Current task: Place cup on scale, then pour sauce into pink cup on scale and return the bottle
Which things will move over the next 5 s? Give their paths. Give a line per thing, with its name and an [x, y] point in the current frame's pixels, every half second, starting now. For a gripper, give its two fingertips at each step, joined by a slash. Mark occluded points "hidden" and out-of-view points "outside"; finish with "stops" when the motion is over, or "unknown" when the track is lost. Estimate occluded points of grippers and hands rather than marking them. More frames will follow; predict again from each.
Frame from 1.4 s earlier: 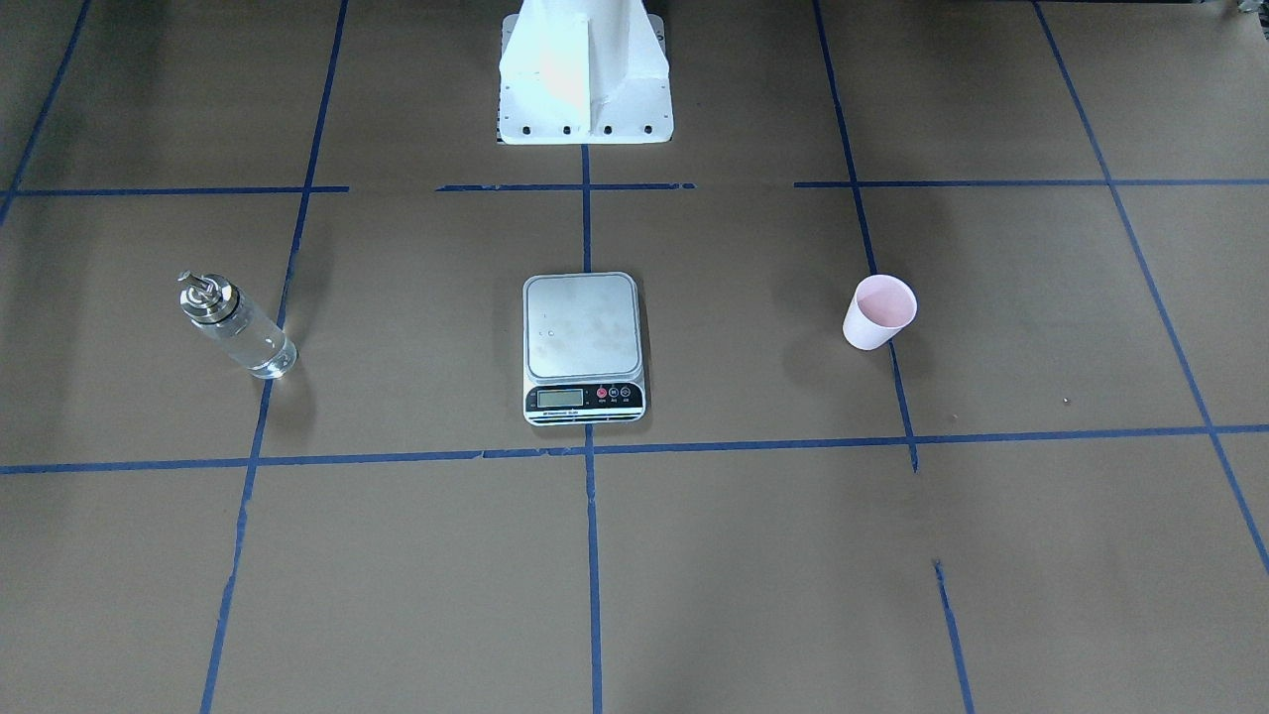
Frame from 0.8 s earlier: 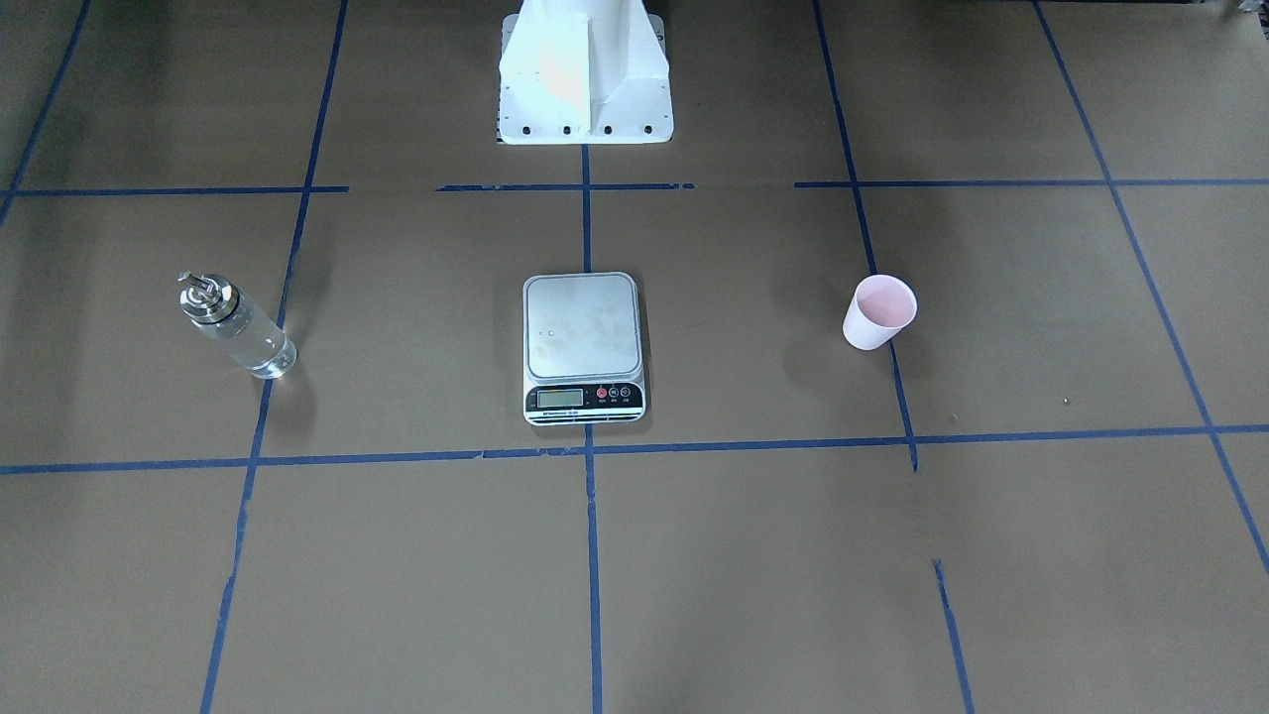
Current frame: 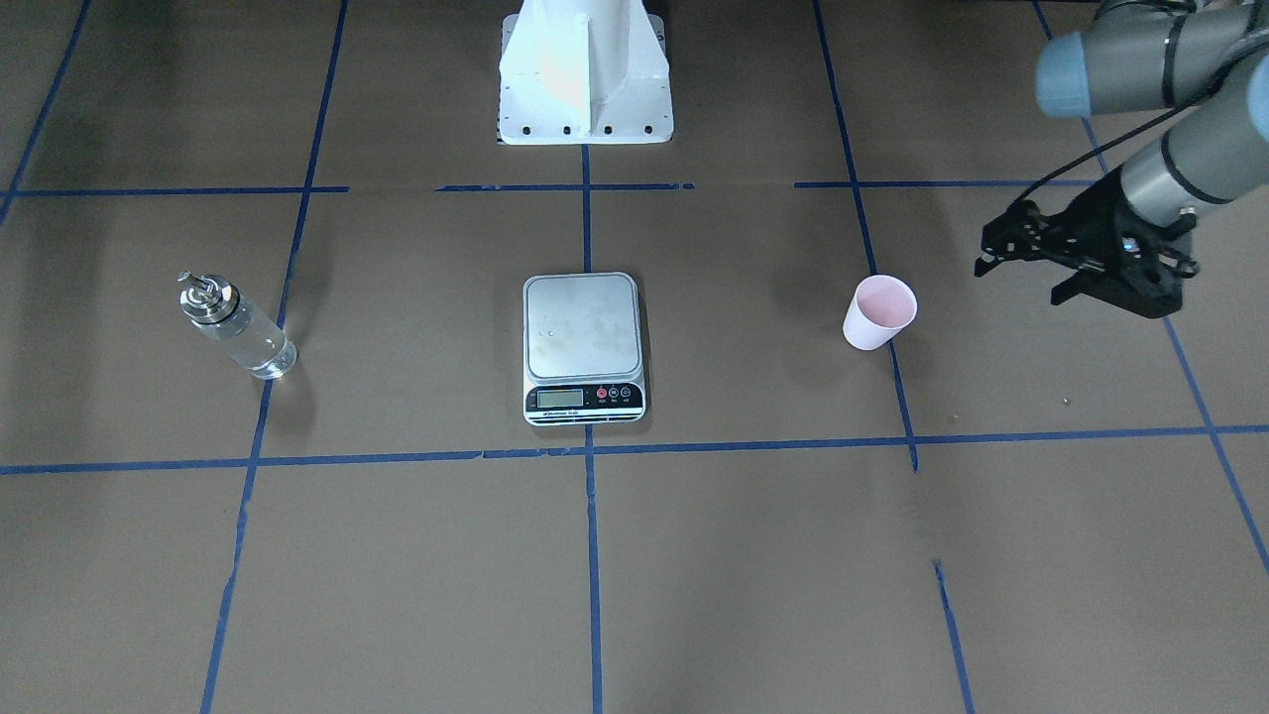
pink cup: [878, 311] [878, 311] [878, 311] [878, 311] [873, 308] [869, 305] [780, 302] [663, 297] [579, 295] stops
robot's left gripper: [1049, 301]/[979, 273] [982, 297]/[915, 274] [964, 312]/[899, 290] [944, 322]/[883, 300] [921, 326]/[891, 315] [886, 306]/[884, 306] [733, 279]/[730, 279] [620, 280]/[617, 281] [609, 283]/[607, 283] [606, 291]/[602, 291] [613, 290]/[590, 291]

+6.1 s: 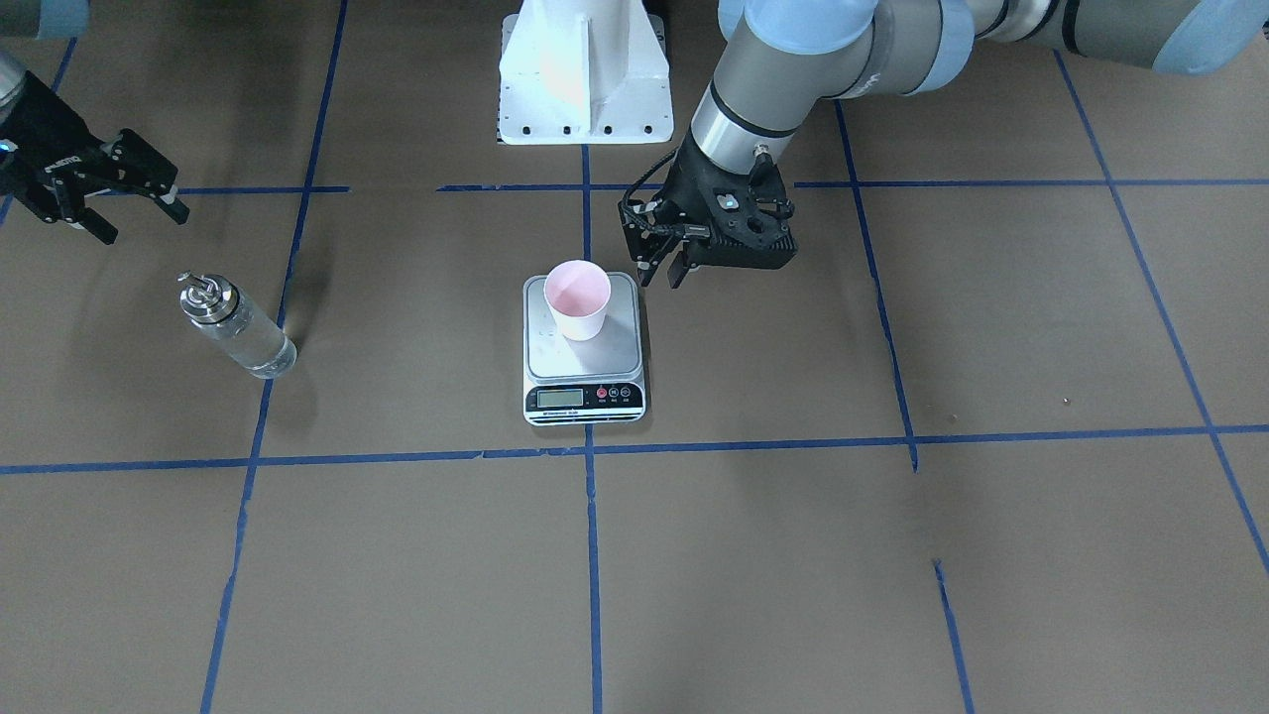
robot's left gripper: [669, 282]/[641, 280] [709, 299]/[676, 295] [719, 302]/[682, 298] [722, 297]/[683, 293] [723, 295]/[684, 290] [727, 294]/[688, 289] [734, 293]/[693, 288] [734, 292]/[693, 286] [738, 285]/[695, 279] stops
robot's right gripper: [173, 205]/[104, 224] [257, 238]/[190, 245] [271, 264]/[203, 267] [270, 278]/[198, 279] [270, 287]/[193, 288] [272, 290]/[194, 291] [283, 297]/[205, 298] [261, 320]/[181, 318] [272, 335]/[191, 333] [269, 345]/[196, 343] [273, 337]/[214, 338]

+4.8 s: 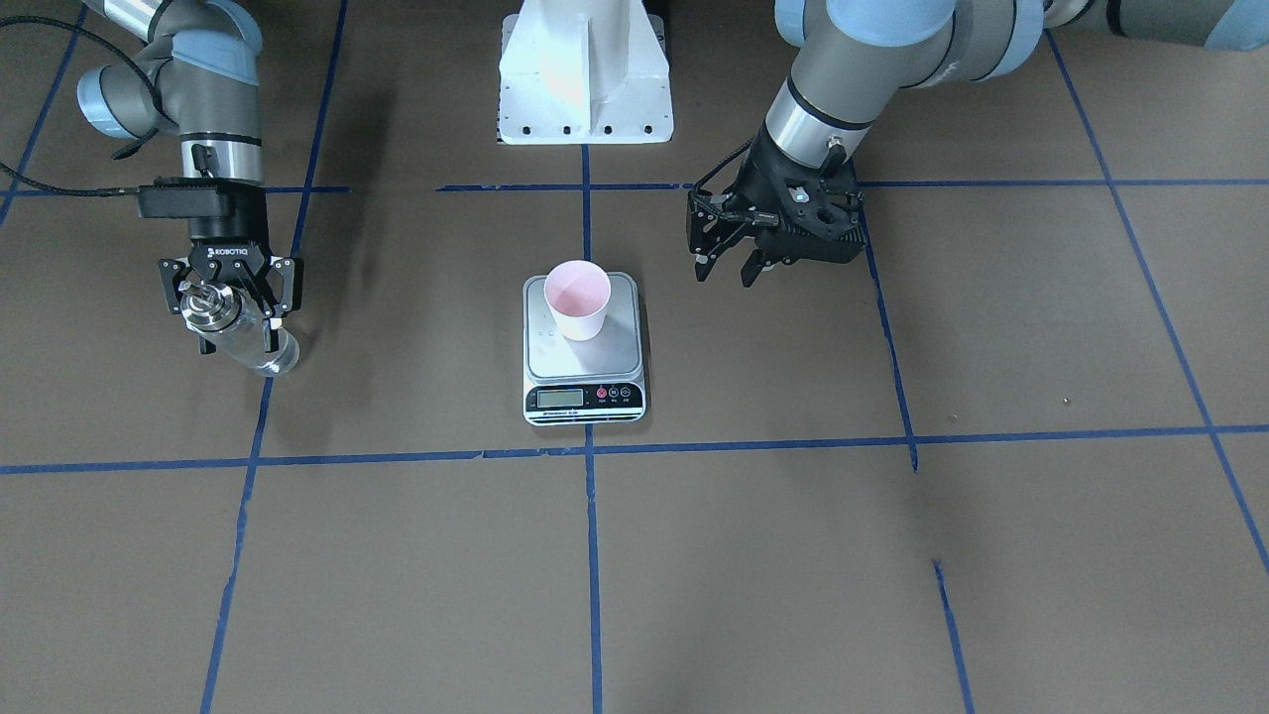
clear glass bottle with metal spout: [244, 329] [274, 321] [311, 309] [361, 291] [411, 272] [432, 276] [447, 283] [445, 289] [440, 292] stops
robot's left gripper: [740, 281]/[698, 275] [738, 270]/[696, 264] [750, 267]/[707, 260] [762, 262]/[718, 254] [806, 257]/[762, 248] [900, 283]/[855, 272] [921, 288]/[876, 278] stops
robot's right gripper: [267, 343]/[210, 344] [304, 332]/[240, 333] [372, 336]/[308, 334] [417, 319]/[355, 315] [448, 292]/[394, 285] [455, 287]/[416, 277] [467, 299]/[441, 290] [456, 312]/[440, 304] [450, 311]/[443, 303] stops

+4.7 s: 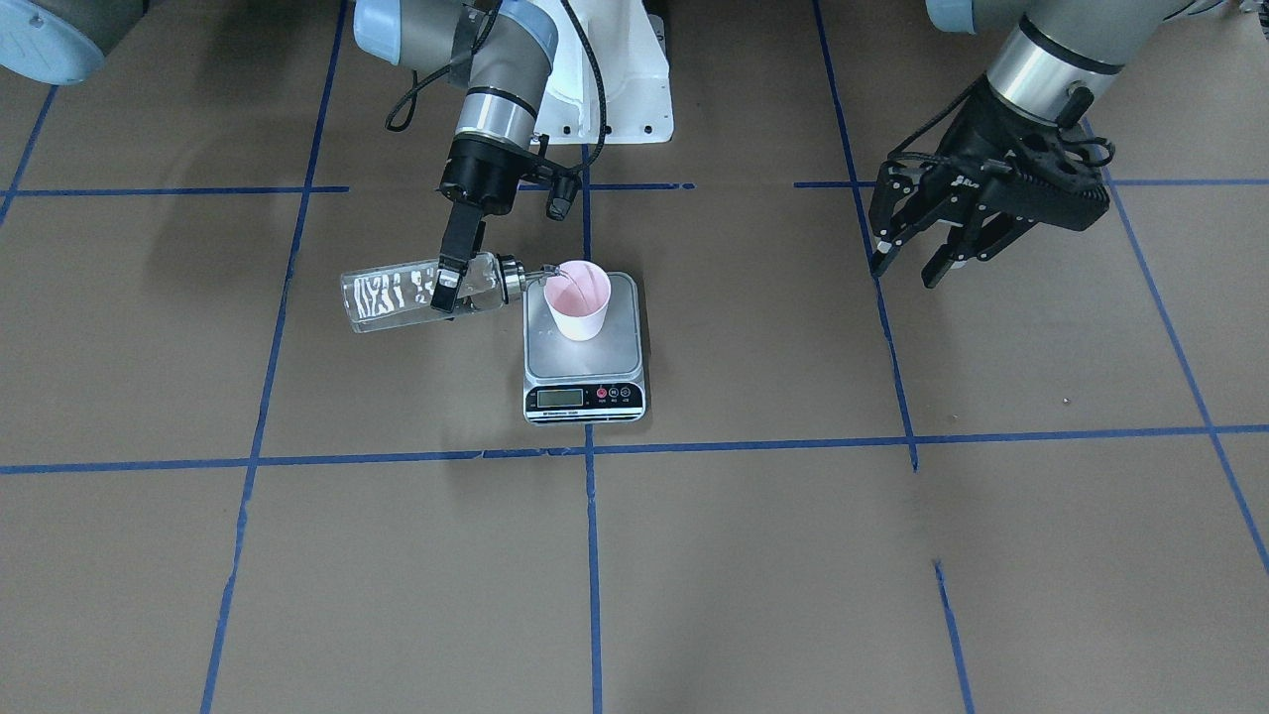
clear glass bottle with metal spout: [436, 292] [433, 292] [433, 291] [434, 290] [426, 291] [363, 298] [300, 305] [288, 309] [279, 313] [271, 317] [270, 317]
robot's right gripper: [444, 310]/[443, 303] [442, 309]/[441, 302] [440, 311]/[430, 302] [464, 307]/[427, 295] [442, 312]/[389, 303] [397, 310]/[339, 307] [327, 319]/[269, 316] [301, 325]/[244, 321] [297, 329]/[239, 325] [307, 320]/[228, 316] [295, 300]/[216, 296]

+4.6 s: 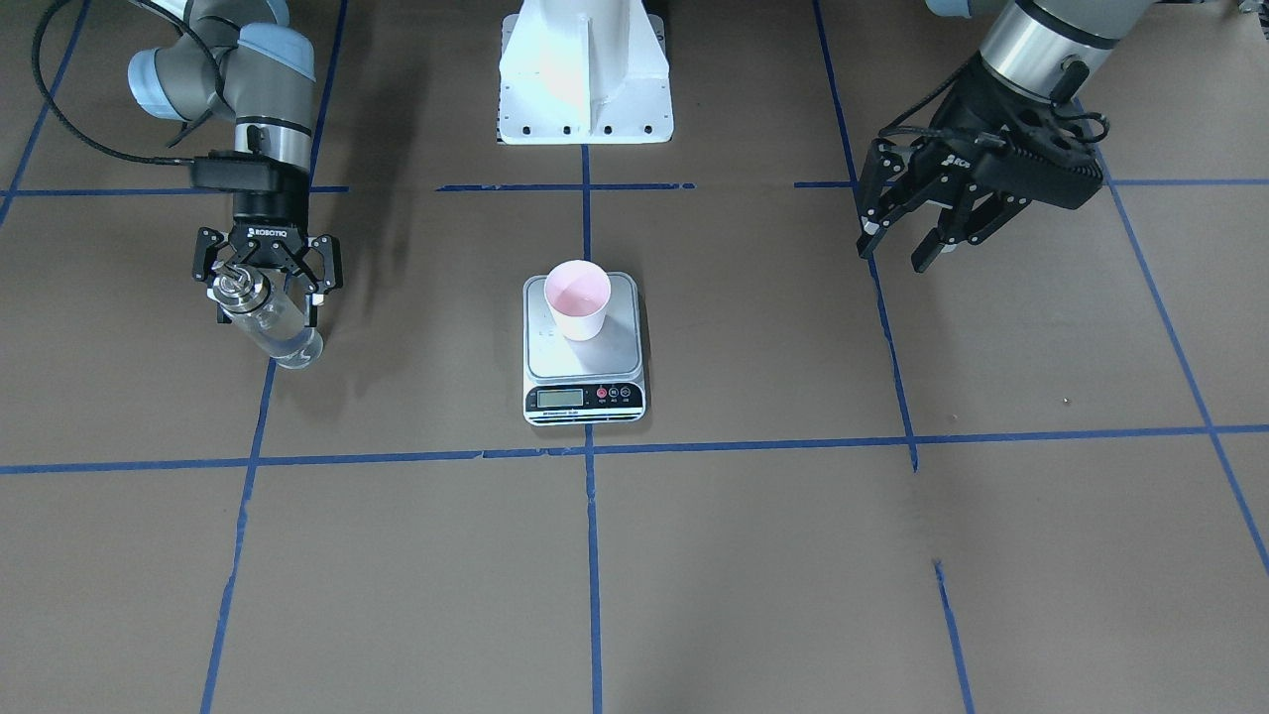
robot's left gripper: [911, 268]/[860, 255] [910, 268]/[859, 255] [909, 268]/[858, 254] [915, 272]/[865, 259] [1001, 292]/[950, 275] [1132, 325]/[1077, 309] outside/[1213, 341] outside outside outside outside
robot's right gripper: [307, 319]/[227, 314] [297, 297]/[218, 294] [291, 276]/[213, 274] [241, 251]/[162, 250] [131, 281]/[41, 283] outside outside outside outside outside outside

